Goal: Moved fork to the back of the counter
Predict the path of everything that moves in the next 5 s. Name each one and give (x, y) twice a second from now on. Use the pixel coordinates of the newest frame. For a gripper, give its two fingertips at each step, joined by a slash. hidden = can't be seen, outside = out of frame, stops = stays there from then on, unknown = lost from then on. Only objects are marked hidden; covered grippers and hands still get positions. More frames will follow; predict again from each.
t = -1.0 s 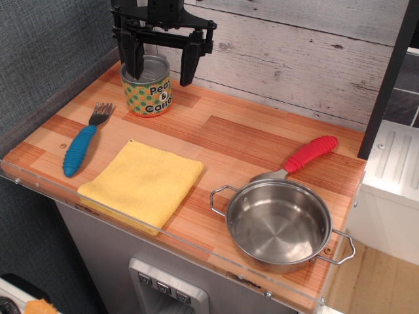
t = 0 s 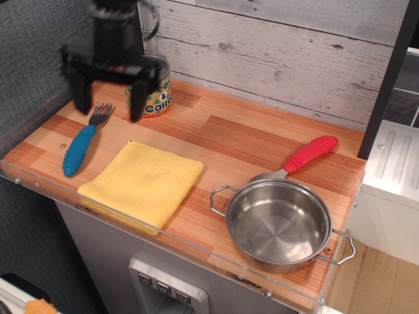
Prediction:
fork with blue handle: (84, 139) (84, 139) (84, 139) (84, 139) (74, 138) (56, 121) (57, 92) (129, 98) (204, 105) (234, 104) (244, 114)
black robot gripper: (84, 114)/(135, 121) (57, 124)/(105, 129) (50, 143)/(94, 147) (60, 150)/(94, 152) (60, 152)/(83, 155) (42, 138)/(68, 140) (51, 114)/(80, 105) (129, 117)/(147, 102) (206, 120)/(219, 107) (240, 119)/(250, 106) (249, 128)/(260, 115)

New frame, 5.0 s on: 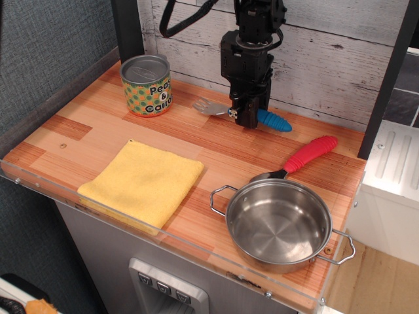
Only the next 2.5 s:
black robot gripper: (249, 128)/(260, 115) (247, 130)/(262, 114) (241, 131)/(264, 109) (211, 111)/(246, 96) (182, 91)/(228, 84) (168, 88)/(225, 82)

